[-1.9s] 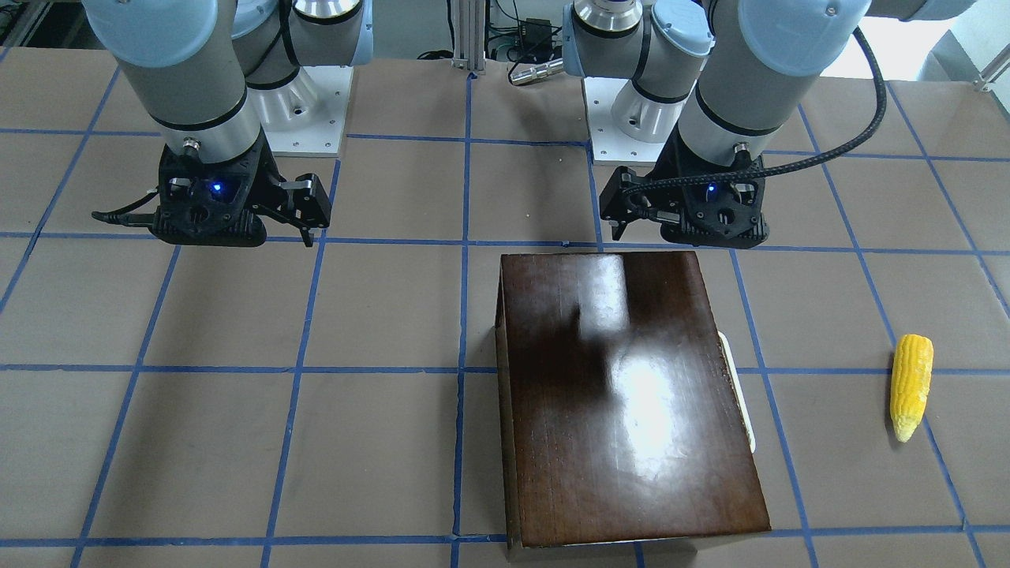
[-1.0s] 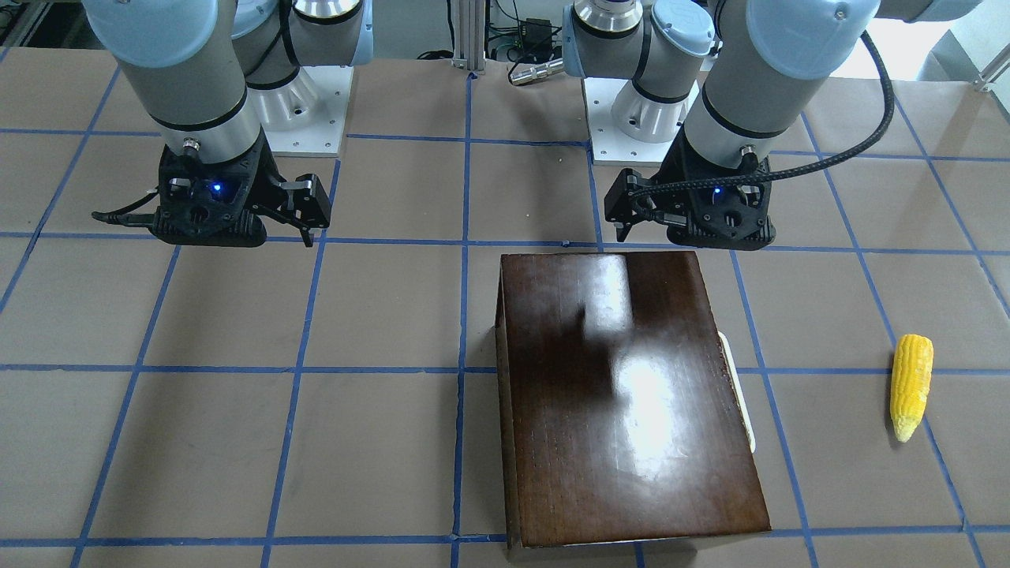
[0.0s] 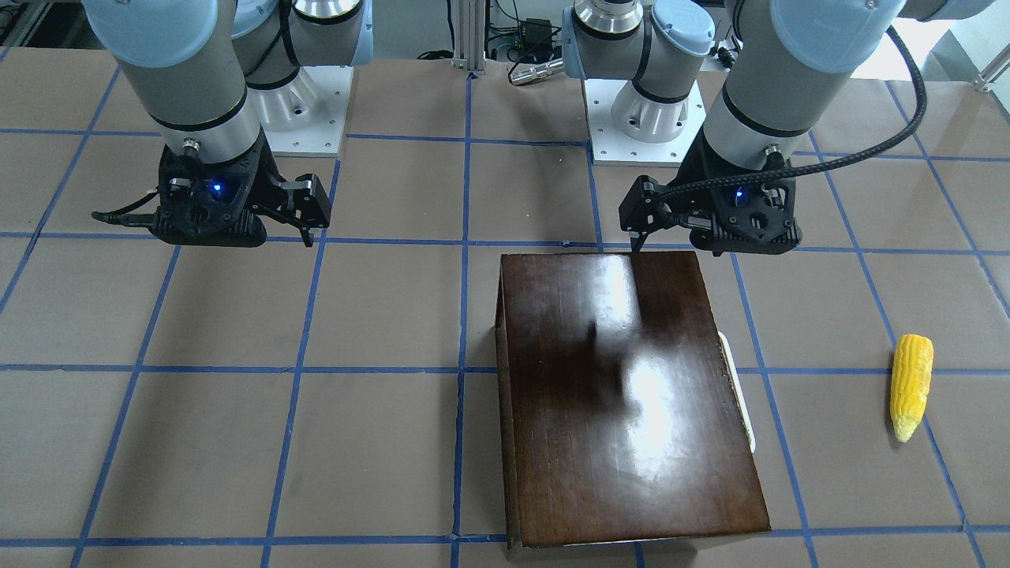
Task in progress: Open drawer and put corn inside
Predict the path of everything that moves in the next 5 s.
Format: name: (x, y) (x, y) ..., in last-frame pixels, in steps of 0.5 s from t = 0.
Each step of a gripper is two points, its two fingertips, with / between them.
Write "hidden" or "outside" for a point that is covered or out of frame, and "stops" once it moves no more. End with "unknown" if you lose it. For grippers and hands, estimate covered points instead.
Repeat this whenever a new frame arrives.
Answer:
robot's left gripper: (708, 251)/(635, 248) (746, 260)/(674, 261) (840, 277)/(769, 276) (890, 326)/(821, 317) (851, 379)/(792, 367) (813, 397)/(760, 384) (785, 399)/(736, 385) (770, 402)/(722, 387) (761, 403)/(715, 389) (761, 406)/(716, 393) (769, 409)/(723, 394)

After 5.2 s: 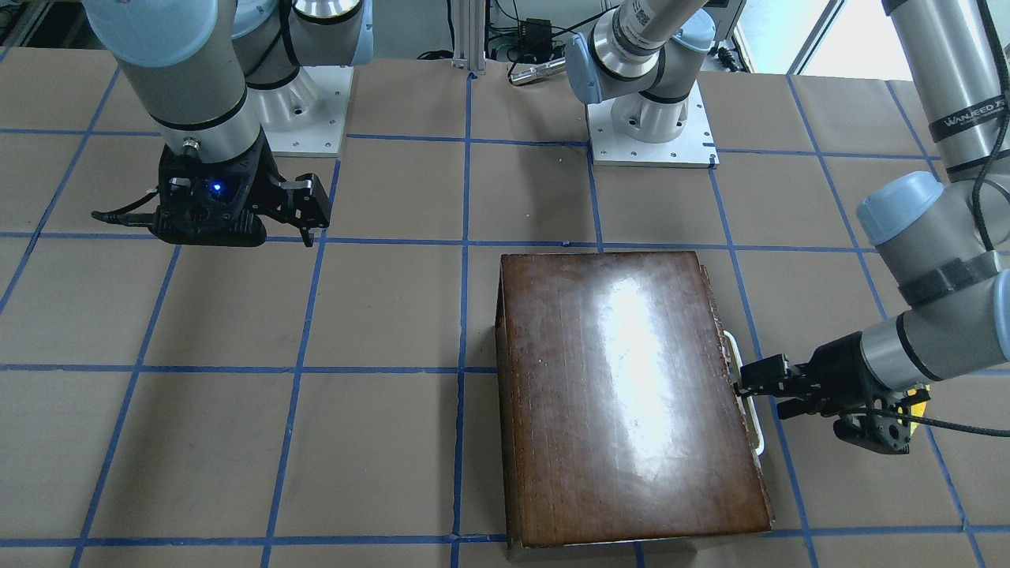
wooden drawer with white handle: (644, 391) (662, 391) (679, 391) (696, 391) (710, 391) (725, 391) (732, 391) stops
robot's left gripper: (774, 411)/(727, 396) (794, 414)/(749, 399) (807, 414)/(761, 398) (829, 414)/(783, 398) (846, 412)/(798, 395) (862, 410)/(813, 391) (877, 414)/(826, 392) (893, 419)/(840, 396) (935, 396)/(881, 376) (988, 379)/(927, 354) (988, 379)/(929, 346)

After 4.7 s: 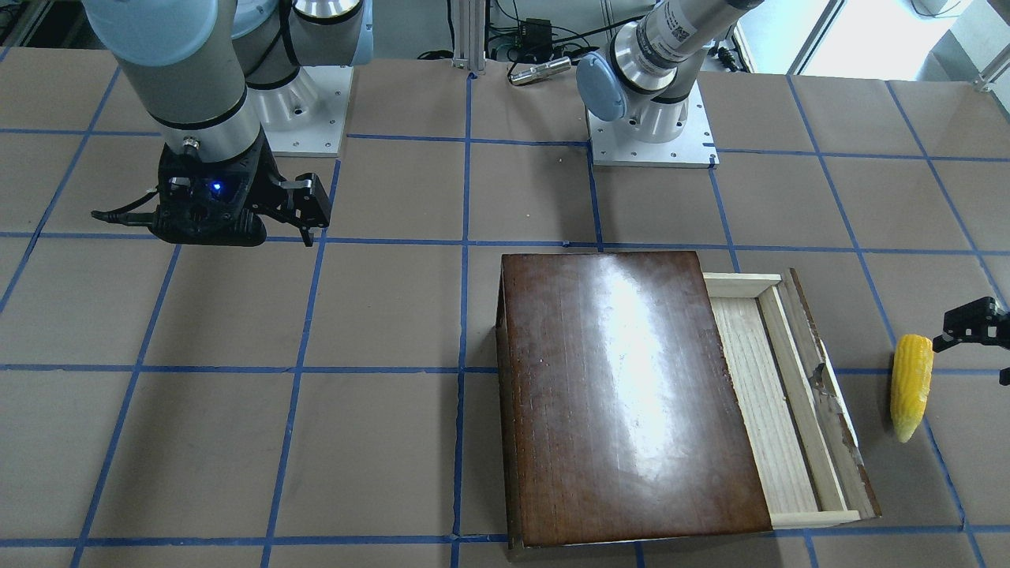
yellow corn cob: (911, 385) (911, 385) (911, 385) (911, 385) (913, 386) (920, 389) (944, 390) (975, 390) (983, 388) (927, 382) (872, 376)
robot's left gripper: (996, 378)/(935, 349) (973, 382)/(916, 349) (944, 382)/(891, 350) (943, 383)/(893, 351) (938, 380)/(892, 349) (926, 375)/(906, 362) (955, 382)/(938, 373) (982, 378)/(963, 371) (1001, 352)/(981, 346) (950, 334)/(930, 329) (859, 336)/(840, 333)

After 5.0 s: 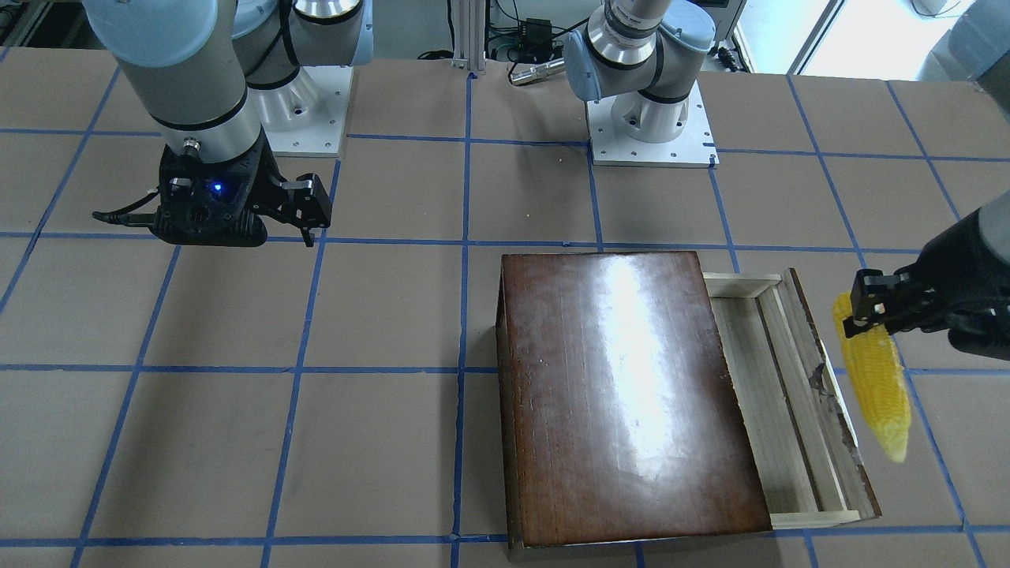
yellow corn cob: (874, 376) (835, 387) (796, 398) (773, 410) (768, 416) (765, 410) stops
robot's left gripper: (864, 336)/(845, 332) (801, 341)/(784, 340) (777, 361)/(761, 360) (768, 371)/(751, 369) (795, 371)/(742, 367) (833, 362)/(768, 357) (855, 312)/(786, 311) (817, 275)/(743, 277) (757, 267)/(684, 269) (723, 257)/(649, 258) (720, 251)/(646, 251)

